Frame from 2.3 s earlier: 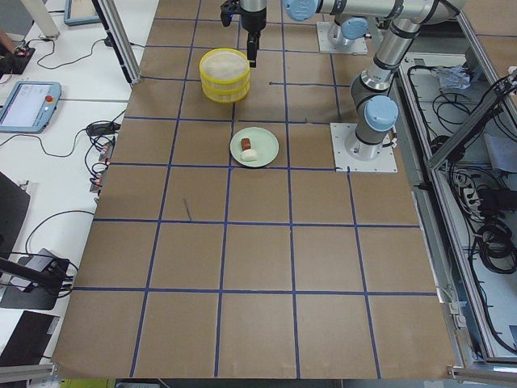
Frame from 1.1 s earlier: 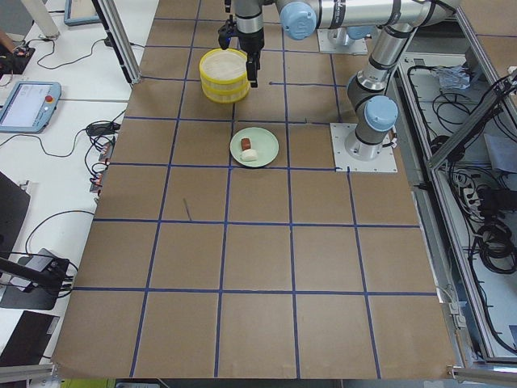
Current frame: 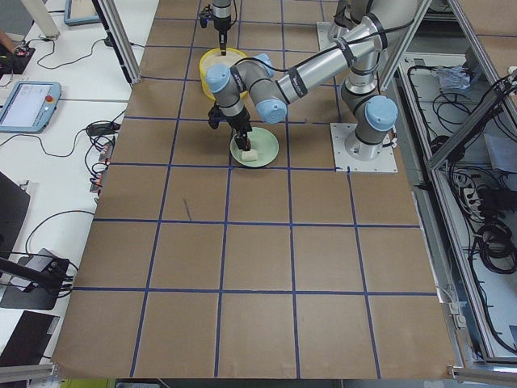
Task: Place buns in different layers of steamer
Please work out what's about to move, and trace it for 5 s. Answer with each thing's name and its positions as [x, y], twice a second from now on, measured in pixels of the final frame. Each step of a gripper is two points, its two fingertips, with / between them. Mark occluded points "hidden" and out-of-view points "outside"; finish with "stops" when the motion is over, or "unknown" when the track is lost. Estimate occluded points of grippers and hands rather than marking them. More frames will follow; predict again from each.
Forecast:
yellow steamer top layer: [225, 70] [223, 53] [222, 36] [230, 20] [238, 4] [240, 0] [240, 0] hidden hidden hidden hidden
white bun: [249, 155] [249, 155] [249, 155] [249, 156] [250, 157] [241, 138] [232, 112] [224, 82] [217, 72] [212, 72] [209, 73]
left gripper: [223, 55]/[223, 50] [223, 38]/[223, 34] [224, 22]/[224, 19] outside outside outside outside outside outside outside outside
right gripper: [246, 150]/[243, 143] [244, 156]/[244, 147] [243, 162]/[244, 151] [245, 160]/[245, 151] [247, 157]/[245, 151] [241, 138]/[240, 133] [233, 111]/[232, 107] [226, 81]/[225, 77] [222, 72]/[222, 66] [220, 74]/[222, 66] [227, 74]/[228, 65]

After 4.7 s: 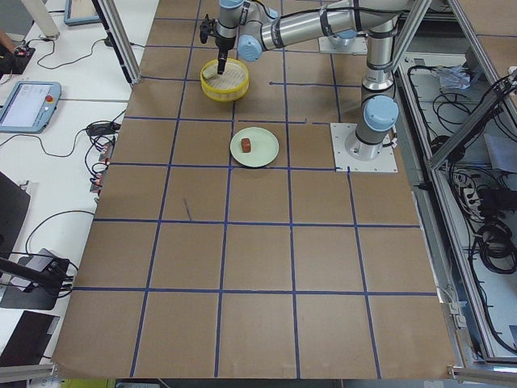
yellow steamer top layer: hidden hidden [220, 51] [220, 60] [221, 65] [222, 66] stops
left gripper: outside outside [224, 34]/[224, 31] [224, 44]/[224, 41] [224, 49]/[224, 46] [225, 51]/[225, 48] [226, 52]/[225, 48] [226, 53]/[225, 48] [230, 51]/[229, 46] [239, 45]/[239, 40] [248, 39]/[248, 34]
right gripper: [220, 74]/[221, 65] [232, 74]/[232, 65] [241, 74]/[241, 65] [246, 74]/[245, 65] [248, 74]/[247, 66] [249, 74]/[247, 66] [249, 74]/[247, 66] [249, 74]/[248, 67] stops

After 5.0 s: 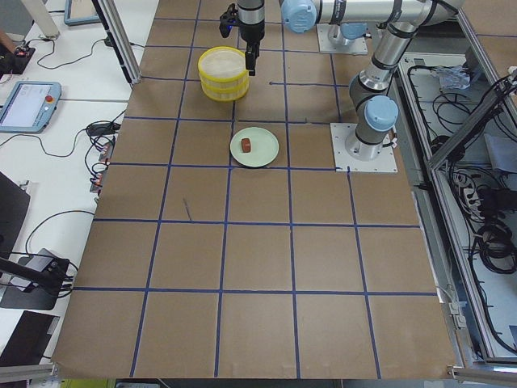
brown bun: [246, 145] [246, 145] [246, 145] [246, 145] [245, 144] [232, 110] [219, 76] [213, 62] [215, 68] [218, 73] [224, 72]
right gripper: [252, 76]/[250, 69] [252, 85]/[250, 77] [246, 118]/[244, 112] [245, 138]/[242, 131] [245, 150]/[242, 143] [232, 116]/[231, 109] [219, 82]/[220, 76] [213, 65]/[215, 59] [214, 67]/[216, 60] [215, 69]/[217, 62] [220, 75]/[221, 67]

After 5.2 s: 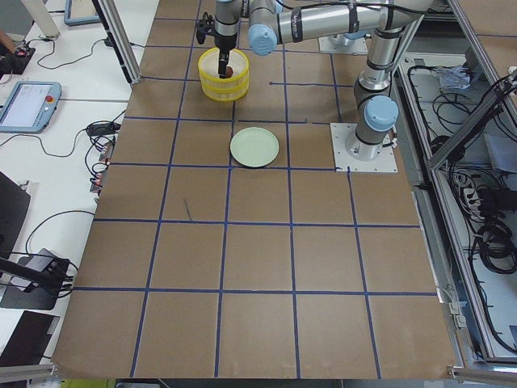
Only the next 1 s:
right gripper: [222, 78]/[223, 70] [236, 77]/[236, 69] [250, 75]/[249, 68]

